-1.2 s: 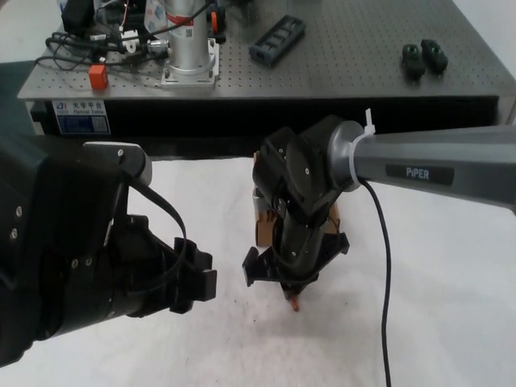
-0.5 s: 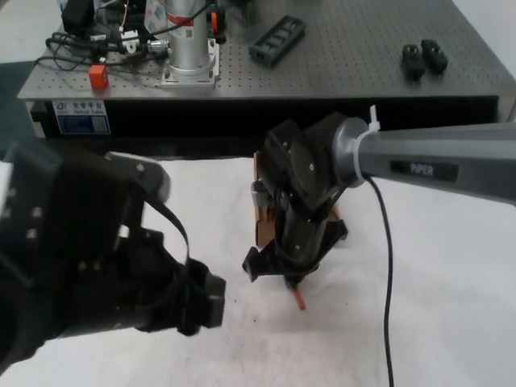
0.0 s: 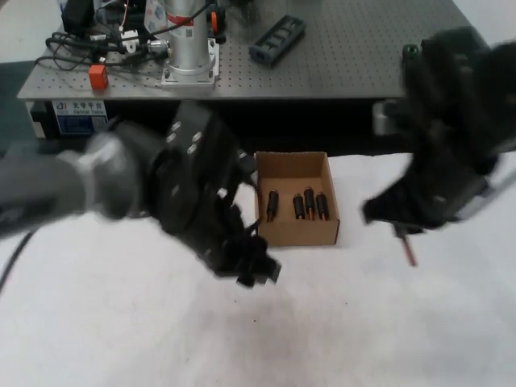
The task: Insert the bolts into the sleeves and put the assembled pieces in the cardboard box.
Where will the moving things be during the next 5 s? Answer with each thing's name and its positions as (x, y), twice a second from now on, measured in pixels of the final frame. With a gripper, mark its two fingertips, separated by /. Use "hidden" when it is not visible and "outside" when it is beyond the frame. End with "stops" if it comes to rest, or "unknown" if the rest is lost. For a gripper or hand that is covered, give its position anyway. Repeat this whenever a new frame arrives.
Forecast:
copper bolt: (401, 235) (426, 253) (451, 271) (456, 275) (456, 275) (404, 218) (339, 147) (331, 147) (322, 169) (302, 164) (288, 128)
black sleeve: hidden hidden (257, 263) (258, 263) (259, 264) (285, 249) (318, 231) (321, 217) (318, 199) (303, 155) (288, 122)
left gripper: (244, 284)/(261, 280) (246, 274)/(263, 271) (249, 265)/(264, 261) (251, 265)/(264, 262) (254, 268)/(264, 265) (285, 256)/(288, 247) (322, 239)/(318, 225) (328, 225)/(323, 212) (327, 206)/(322, 193) (312, 160)/(306, 150) (288, 119)/(285, 111)
right gripper: (397, 234)/(407, 231) (421, 252)/(432, 249) (446, 270)/(457, 267) (451, 273)/(462, 271) (451, 273)/(462, 271) (400, 216)/(409, 209) (337, 143)/(343, 131) (329, 146)/(334, 133) (322, 154)/(327, 138) (351, 180)/(357, 161) (415, 222)/(419, 205)

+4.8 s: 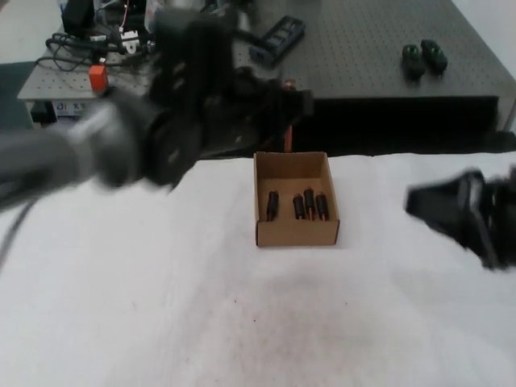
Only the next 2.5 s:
copper bolt: (289, 116) (287, 147) (286, 178) (285, 202) stops
black sleeve: (289, 109) (287, 141) (286, 174) (285, 200) stops
left gripper: (293, 113)/(286, 105) (280, 127)/(282, 120) (266, 142)/(278, 135) (242, 171)/(260, 164) (180, 261)/(186, 252) (118, 352)/(112, 339)
right gripper: (406, 209)/(410, 192) (429, 241)/(432, 224) (452, 274)/(454, 256) (467, 307)/(470, 289) (452, 343)/(455, 324) (438, 379)/(441, 360)

